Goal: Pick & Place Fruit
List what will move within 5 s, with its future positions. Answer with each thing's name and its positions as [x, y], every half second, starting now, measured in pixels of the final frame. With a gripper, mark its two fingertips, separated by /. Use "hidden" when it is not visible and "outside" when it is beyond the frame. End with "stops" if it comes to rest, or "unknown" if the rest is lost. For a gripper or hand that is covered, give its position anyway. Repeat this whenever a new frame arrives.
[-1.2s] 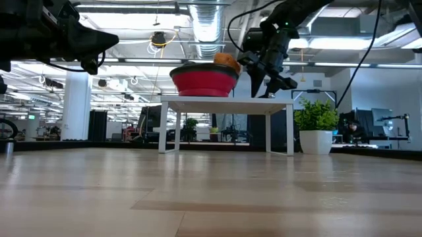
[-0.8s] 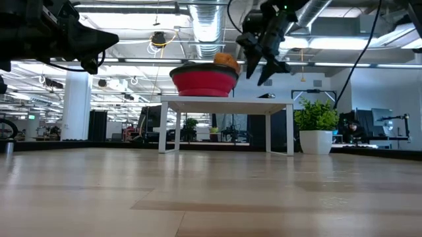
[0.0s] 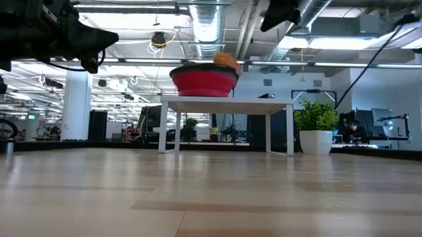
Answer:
robot's right gripper: [260, 33]/[260, 33] [282, 15]/[282, 15] [299, 49]/[299, 49] [290, 66]/[290, 67] [283, 64]/[283, 65] [302, 74]/[302, 74] [309, 77]/[308, 77] [309, 77]/[308, 77] [322, 57]/[321, 57] [326, 48]/[325, 48] [334, 28]/[333, 28]

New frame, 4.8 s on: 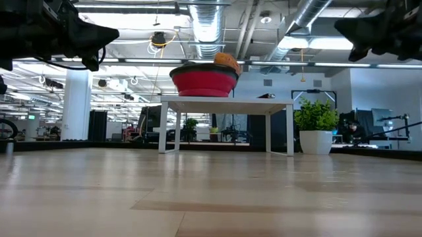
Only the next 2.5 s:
robot's right gripper: [335, 25]/[334, 25] [332, 35]/[332, 36] stops

